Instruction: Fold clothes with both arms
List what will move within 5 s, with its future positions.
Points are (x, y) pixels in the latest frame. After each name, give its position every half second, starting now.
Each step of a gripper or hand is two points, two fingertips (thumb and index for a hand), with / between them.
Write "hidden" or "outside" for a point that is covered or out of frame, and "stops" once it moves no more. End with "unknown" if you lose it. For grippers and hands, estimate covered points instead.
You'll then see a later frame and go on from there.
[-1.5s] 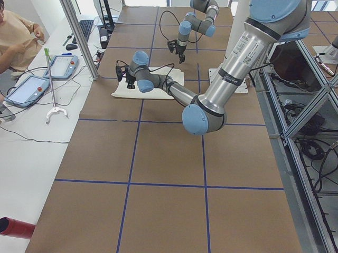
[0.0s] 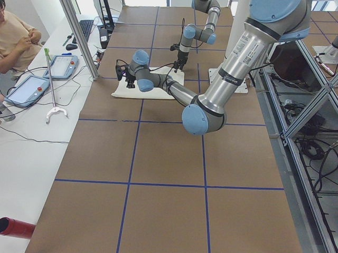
cream shirt: (151, 84) (151, 84) (151, 83) (151, 83) (153, 82) (153, 82) (153, 82) (156, 81) (164, 80) (167, 80) (164, 80)
human hand on the left: (26, 38)/(32, 40) (22, 32)/(25, 33) (18, 26)/(17, 26) (18, 24)/(16, 24) (28, 35)/(33, 37) (27, 36)/(32, 38) (24, 36)/(29, 38) stops
human hand on the right: (31, 40)/(33, 45) (27, 34)/(26, 37) (22, 27)/(19, 30) (21, 25)/(16, 27) (27, 34)/(24, 37) (27, 35)/(24, 38) (25, 35)/(23, 38) (25, 35)/(22, 37) (25, 34)/(22, 37) (25, 35)/(23, 38) (25, 36)/(23, 39)
robot's left gripper: (128, 87)/(127, 81) (128, 87)/(127, 81) (128, 86)/(127, 81) (153, 86)/(151, 81) (180, 94)/(176, 88) (188, 97)/(184, 92) (186, 96)/(185, 94) (184, 92)/(184, 92) (193, 82)/(193, 81) (203, 70)/(203, 70) (185, 70)/(185, 70)
robot's right gripper: (175, 72)/(181, 69) (176, 73)/(180, 71) (179, 72)/(179, 72) (179, 69)/(179, 69) (180, 67)/(180, 67) (180, 67)/(180, 67) (180, 67)/(180, 67) (180, 67)/(180, 67) (184, 62)/(184, 62) (191, 51)/(191, 51) (171, 49)/(171, 49)

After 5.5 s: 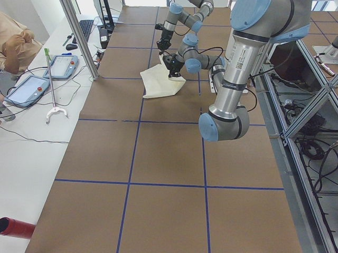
cream shirt: (162, 81) (159, 81) (157, 81) (156, 81) stops
robot's left gripper: (169, 77)/(169, 77) (161, 82)/(161, 82) (146, 88)/(146, 88) (147, 88)/(145, 82) (159, 93)/(159, 93) (168, 90)/(168, 90) (168, 87)/(168, 87) (163, 89)/(163, 89) (163, 86)/(163, 86) (172, 80)/(172, 80) (171, 86)/(171, 86)
robot's right gripper: (160, 55)/(160, 55) (152, 62)/(152, 62) (144, 67)/(145, 67) (143, 68)/(143, 68) (142, 68)/(143, 68) (142, 67)/(142, 67) stops

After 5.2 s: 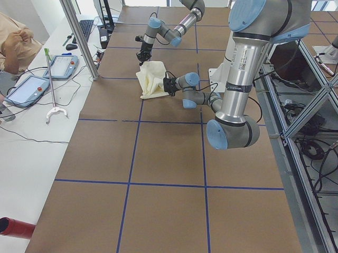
robot's left gripper: (165, 89)/(165, 89) (157, 90)/(157, 90) (157, 87)/(157, 87) (164, 84)/(164, 84) (172, 86)/(172, 86) (178, 86)/(178, 86) (174, 85)/(174, 85) (157, 88)/(157, 88) (137, 108)/(137, 108) (120, 137)/(120, 136) (130, 154)/(134, 142)
robot's right gripper: (140, 65)/(141, 65) (140, 65)/(140, 65) (140, 65)/(140, 65) (140, 65)/(140, 65) (140, 65)/(140, 65) (140, 65)/(140, 65) (133, 58)/(139, 58) (133, 43)/(140, 41) (141, 22)/(144, 19) (157, 10)/(158, 5) (163, 8)/(163, 4)

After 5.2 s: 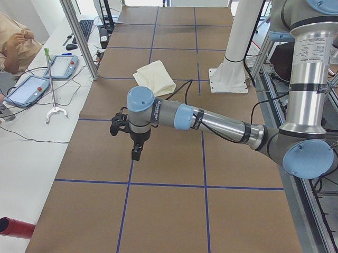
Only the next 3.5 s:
human hand on the left: (22, 34)/(26, 37) (24, 33)/(29, 36) (27, 33)/(32, 36) (30, 33)/(35, 35) (28, 33)/(33, 37) (26, 34)/(32, 39) (24, 35)/(29, 39) (22, 36)/(27, 40)
human hand on the right: (26, 36)/(25, 40) outside outside outside outside (26, 43)/(21, 47) (26, 39)/(23, 42) (26, 35)/(24, 38)
robot's left gripper: (137, 158)/(143, 141) (147, 159)/(151, 141) (148, 161)/(152, 143) (151, 164)/(154, 146) (151, 164)/(154, 145) (154, 174)/(156, 155) (153, 176)/(155, 157) (151, 179)/(154, 160)

